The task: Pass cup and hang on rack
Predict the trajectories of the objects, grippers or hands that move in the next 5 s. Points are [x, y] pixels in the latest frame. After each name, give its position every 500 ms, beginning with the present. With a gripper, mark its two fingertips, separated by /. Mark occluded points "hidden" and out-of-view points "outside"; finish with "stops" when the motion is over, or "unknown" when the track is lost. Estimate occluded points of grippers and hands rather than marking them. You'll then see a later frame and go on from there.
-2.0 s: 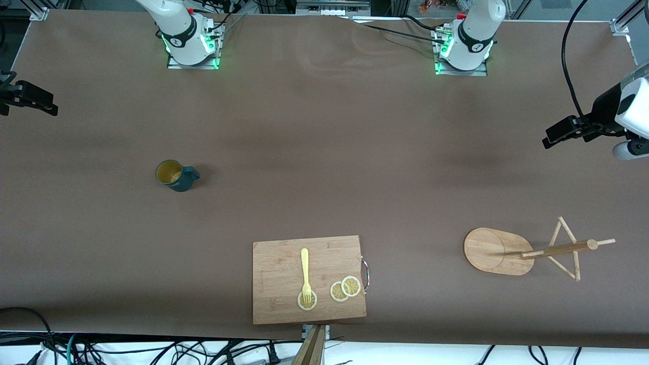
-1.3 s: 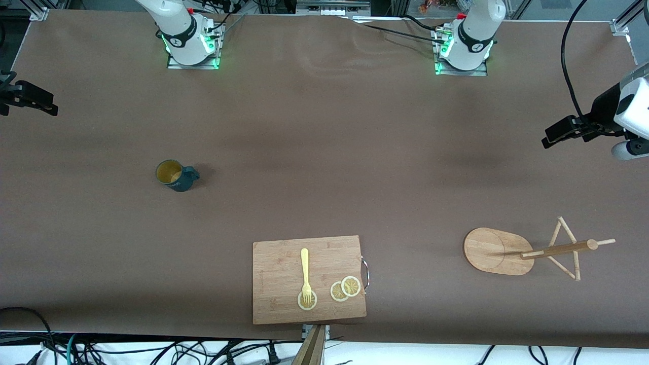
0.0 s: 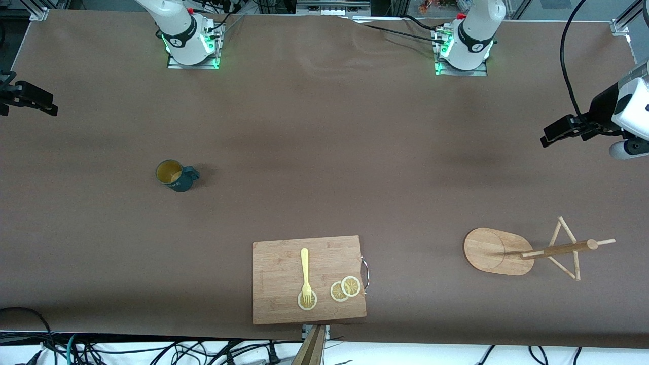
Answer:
teal cup with yellow interior: [176, 175] [176, 175] [176, 175] [176, 175] [176, 175] [176, 175] [176, 175] [182, 180] [208, 190] [268, 184] [313, 171]
robot's right gripper: [9, 111]/[54, 112] [16, 120]/[60, 120] [49, 147]/[87, 146] [92, 173]/[125, 171] [125, 179]/[154, 178] [140, 177]/[167, 176] [149, 176]/[166, 176] [159, 179]/[160, 179] [188, 189]/[189, 189] [249, 182]/[251, 182] [307, 171]/[308, 171]

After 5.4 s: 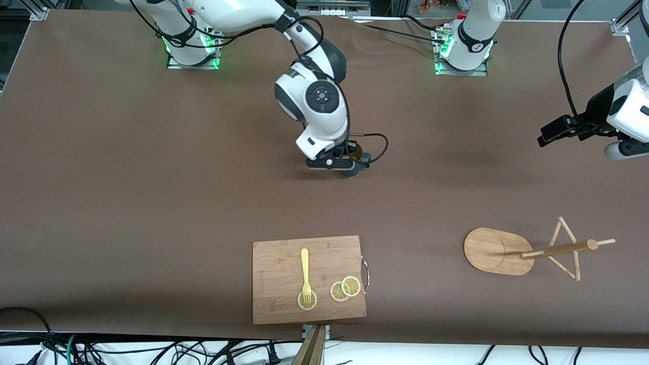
teal cup with yellow interior: [352, 159] [368, 144] stops
robot's left gripper: [540, 142]/[577, 136] [538, 142]/[574, 137] [538, 143]/[574, 137] [536, 143]/[573, 137] [535, 144]/[571, 138] [534, 144]/[570, 138] [534, 144]/[570, 138] [535, 145]/[571, 139] [535, 145]/[571, 140] [517, 137]/[555, 134] [490, 128]/[524, 138]
robot's right gripper: [336, 156]/[337, 156] [354, 141]/[356, 140] [351, 144]/[363, 143] [322, 151]/[352, 149] [257, 174]/[290, 170] [168, 188]/[204, 184] [83, 174]/[122, 172] [17, 145]/[62, 148] [3, 123]/[49, 128] [15, 115]/[59, 116] [20, 113]/[63, 114]

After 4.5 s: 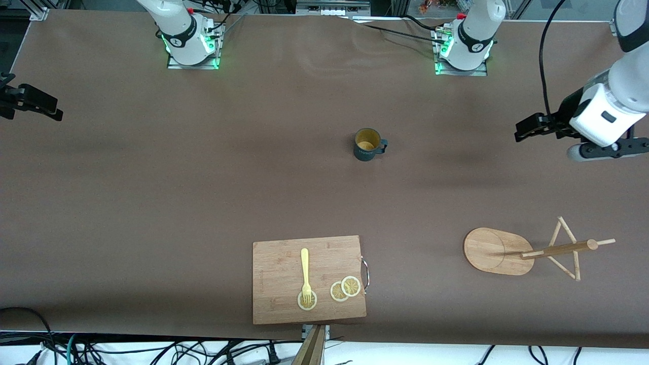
teal cup with yellow interior: [368, 144] [368, 144] [368, 144] [368, 144] [368, 144] [368, 144] [368, 144] [366, 143] [369, 149] [403, 152] [448, 152]
robot's left gripper: [518, 137]/[555, 134] [490, 128]/[525, 138] [486, 148]/[500, 169] [477, 143]/[475, 167] [463, 137]/[458, 164] [419, 132]/[414, 160] [400, 130]/[396, 156] [382, 129]/[379, 150] [380, 139]/[379, 145] [404, 146]/[403, 152] [464, 141]/[463, 147]

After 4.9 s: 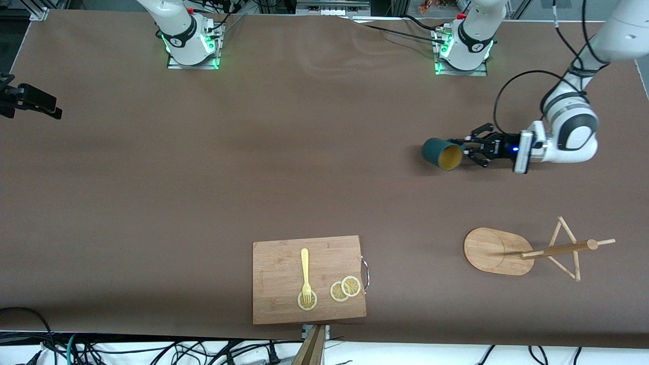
teal cup with yellow interior: [442, 153] [487, 148] [515, 165] [536, 187] [542, 203] [555, 210] [561, 215] [561, 219] [560, 223] [555, 224] [554, 224]
robot's left gripper: [455, 142]/[454, 148] [507, 136]/[504, 141] [537, 154]/[532, 158] [561, 178]/[554, 181] [562, 193]/[555, 196] [578, 200]/[571, 203] [588, 199]/[580, 202] [589, 204]/[582, 207] [602, 201]/[579, 212] [619, 189]/[590, 207] [617, 163]/[613, 184]

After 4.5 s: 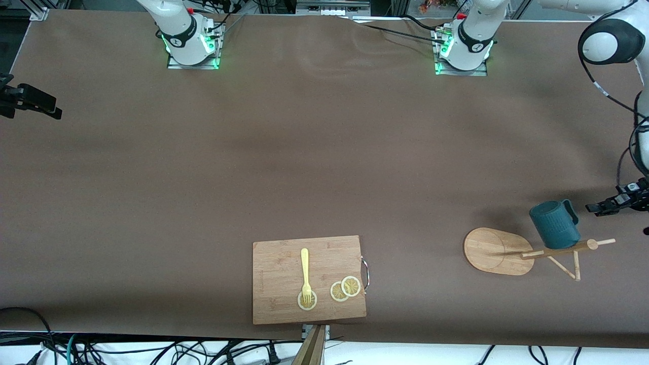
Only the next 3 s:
robot's left gripper: [619, 190]/[590, 207] [617, 163]/[613, 184] [575, 145]/[604, 167] [490, 135]/[532, 153] [496, 148]/[539, 164] [498, 151]/[539, 157] [527, 143]/[567, 143]

